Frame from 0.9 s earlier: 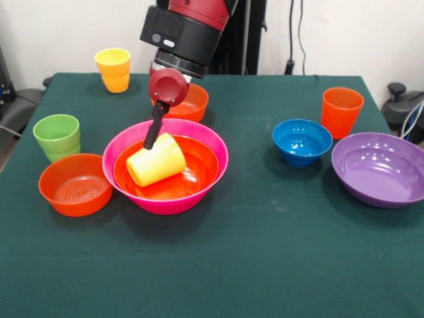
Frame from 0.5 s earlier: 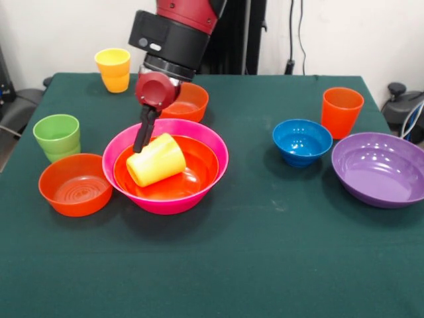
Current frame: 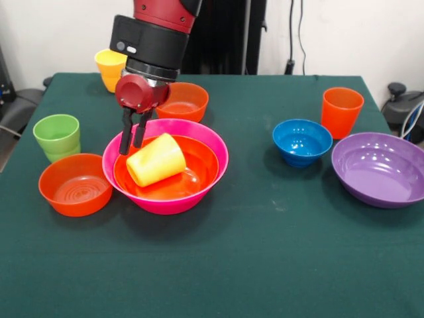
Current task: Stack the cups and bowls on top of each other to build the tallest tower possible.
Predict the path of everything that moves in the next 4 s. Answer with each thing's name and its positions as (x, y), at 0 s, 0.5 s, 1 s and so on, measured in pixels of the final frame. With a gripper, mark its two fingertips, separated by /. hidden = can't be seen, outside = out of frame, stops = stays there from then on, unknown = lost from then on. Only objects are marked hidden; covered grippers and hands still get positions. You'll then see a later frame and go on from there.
robot gripper: (123, 154)/(136, 146) (148, 158)/(160, 150) (156, 158)/(168, 149) (169, 155)/(179, 144) (173, 145)/(183, 134) (175, 139)/(185, 127) (174, 141)/(184, 128) (175, 142)/(183, 130) (178, 146)/(185, 136)

